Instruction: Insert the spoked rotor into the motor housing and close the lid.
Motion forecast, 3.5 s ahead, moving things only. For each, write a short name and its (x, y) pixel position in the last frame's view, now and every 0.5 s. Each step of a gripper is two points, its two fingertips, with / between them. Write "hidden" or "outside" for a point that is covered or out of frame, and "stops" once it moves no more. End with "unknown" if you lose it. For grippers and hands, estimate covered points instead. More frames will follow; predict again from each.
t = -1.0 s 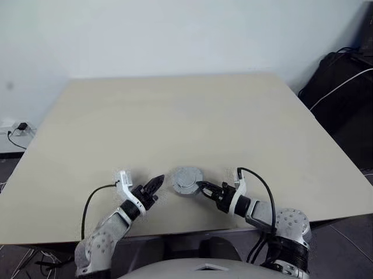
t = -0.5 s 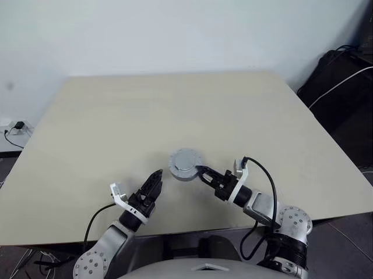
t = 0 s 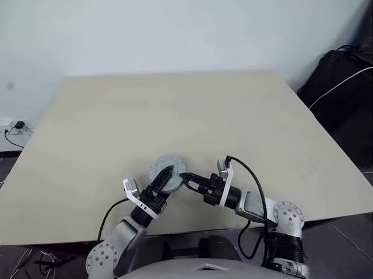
gray round motor housing: (167, 173) (169, 173) (164, 168) (152, 151) (148, 143) (148, 145) (148, 148) (149, 149)
left gripper: (174, 165)/(171, 179) (172, 165)/(170, 178) (167, 161)/(166, 172) (155, 144)/(154, 155) (151, 135)/(150, 147) (151, 143)/(143, 154) (145, 165)/(125, 168) (140, 173)/(115, 174)
right gripper: (179, 174)/(181, 180) (182, 173)/(185, 179) (188, 172)/(196, 174) (194, 177)/(212, 164) (193, 175)/(212, 162) (192, 173)/(212, 161) (193, 173)/(213, 161) (195, 174)/(217, 163)

